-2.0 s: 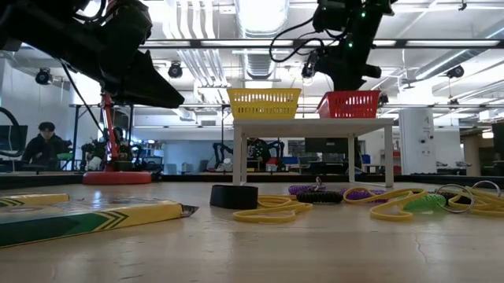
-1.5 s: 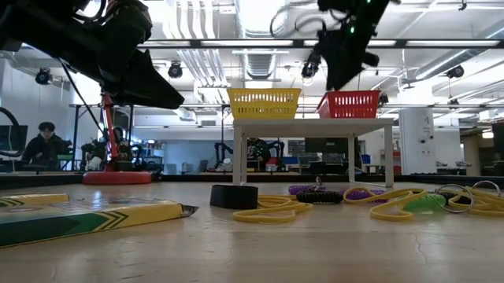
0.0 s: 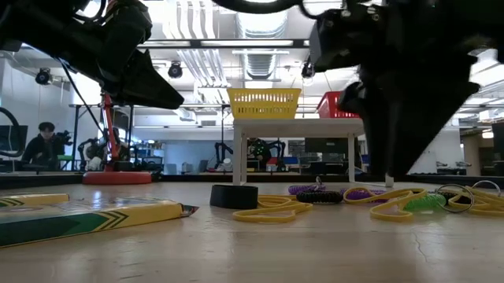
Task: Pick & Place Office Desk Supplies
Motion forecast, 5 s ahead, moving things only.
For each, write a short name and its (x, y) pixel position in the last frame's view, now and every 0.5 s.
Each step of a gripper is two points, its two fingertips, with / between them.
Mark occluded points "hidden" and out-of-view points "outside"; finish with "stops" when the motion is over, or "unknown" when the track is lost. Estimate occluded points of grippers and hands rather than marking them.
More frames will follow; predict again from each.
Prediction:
yellow rubber band: (387, 202) (378, 199) (315, 133) (235, 37) (249, 55) (269, 88) (273, 96) hidden hidden hidden hidden
robot's left gripper: (180, 105)/(184, 101) (180, 106)/(183, 101) (180, 106)/(183, 101) (181, 102)/(185, 99) (183, 104)/(188, 102) (183, 105)/(188, 103) (183, 105)/(188, 103) (183, 105)/(188, 103) (183, 105)/(188, 103) (185, 106)/(187, 102) (92, 126)/(83, 113)
robot's right gripper: (400, 176)/(384, 176) (401, 213)/(394, 211) (301, 128)/(301, 128) (227, 27)/(227, 27) (253, 51)/(253, 51) (270, 90)/(270, 90) (274, 103)/(276, 103) (262, 66)/(266, 68) (256, 26)/(256, 29) (280, 43)/(279, 48) (287, 63)/(286, 66)

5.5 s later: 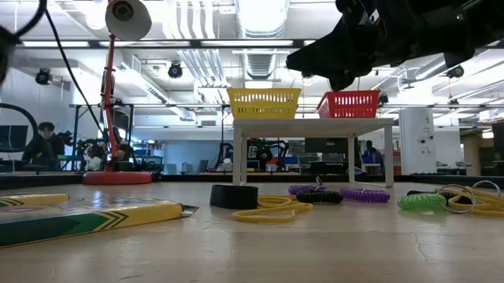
yellow and green crayon box: (22, 201) (60, 198) (126, 193) (126, 193) (126, 193) (125, 193) (126, 193) (131, 189) (138, 180) (145, 172) (159, 155)
robot's left gripper: outside (25, 197)/(29, 187) (129, 157)/(132, 150) (57, 156)/(47, 150) (57, 177)/(47, 170) (74, 179)/(67, 173) (71, 188)/(64, 182) (78, 212)/(73, 209) (84, 207)/(80, 205) (93, 199)/(91, 196) (98, 177)/(96, 173)
robot's right gripper: (286, 64)/(286, 66) (284, 65)/(284, 68) (277, 66)/(277, 70) (184, 117)/(190, 129) (162, 175)/(175, 181) (169, 184)/(182, 194) (167, 181)/(180, 194) (160, 173)/(172, 190) (153, 155)/(162, 169) (157, 154)/(158, 156) (187, 128)/(187, 128)

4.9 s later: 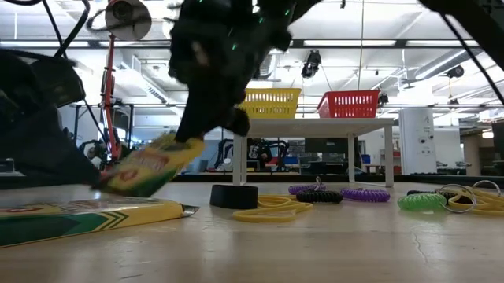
yellow and green crayon box: (151, 166) (207, 102) (258, 63) (260, 75) (260, 84) (261, 93) (261, 99) (261, 98) (261, 105) stops
robot's left gripper: (98, 179)/(96, 176) (108, 170)/(106, 166) (129, 162)/(130, 159) stops
robot's right gripper: (183, 138)/(183, 138) (242, 27)/(242, 27) (282, 39)/(282, 39) (274, 65)/(274, 65) (273, 79)/(273, 79) (270, 86)/(271, 86) (266, 83)/(272, 86) (267, 73)/(275, 79) (266, 84)/(277, 91) (264, 70)/(280, 81) (292, 16)/(303, 24)

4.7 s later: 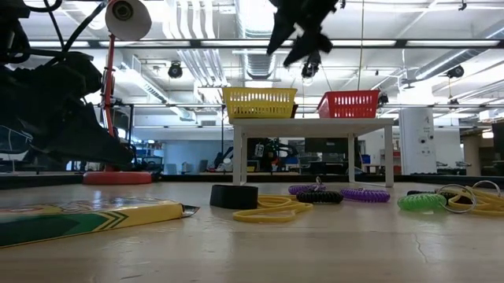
purple spiral coil band: (365, 195) (365, 195) (365, 195) (365, 195) (365, 195) (367, 194) (371, 193) (374, 191) (374, 191) (357, 163) (308, 46)
robot's left gripper: (131, 161)/(132, 159) (132, 160)/(133, 157) (140, 160)/(143, 158) stops
robot's right gripper: (268, 53)/(283, 64) (321, 6)/(328, 16) (441, 75)/(429, 91) (355, 163)/(354, 163) (373, 187)/(371, 186) (371, 191)/(369, 190) (369, 189)/(368, 187) (378, 193)/(376, 191) (374, 208)/(373, 205) (349, 180)/(350, 180) outside

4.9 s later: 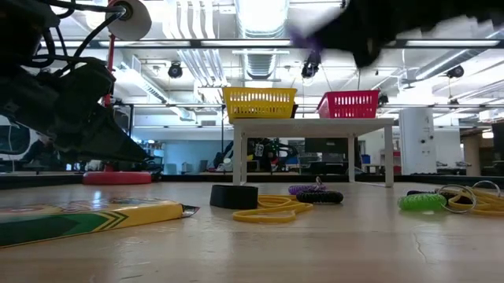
purple spiral coil band: (306, 42) (318, 60) (331, 78) (341, 94) (344, 101) hidden hidden hidden hidden hidden hidden
robot's right gripper: (299, 43)/(299, 45) outside (346, 59)/(348, 59) (341, 97)/(342, 98) (342, 110)/(343, 110) (337, 111)/(342, 112) (338, 64)/(345, 66) (386, 51)/(388, 58) outside outside outside

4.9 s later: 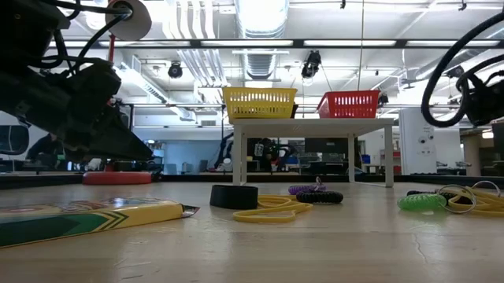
robot's left gripper: (149, 157)/(152, 155) (149, 157)/(152, 155) (151, 157)/(154, 155) (151, 157)/(154, 155) (151, 157)/(154, 155) (151, 157)/(154, 155) (165, 135)/(168, 134) (198, 111)/(198, 111) (219, 102)/(219, 102) (229, 95)/(229, 94) (229, 94)/(229, 94)
robot's right gripper: outside (498, 179)/(498, 179) outside (268, 65)/(268, 65) (266, 107)/(266, 107) (281, 104)/(285, 106) (304, 55)/(308, 58) (374, 46)/(371, 53) (375, 52)/(372, 59) (369, 52)/(368, 57) (367, 52)/(367, 56)

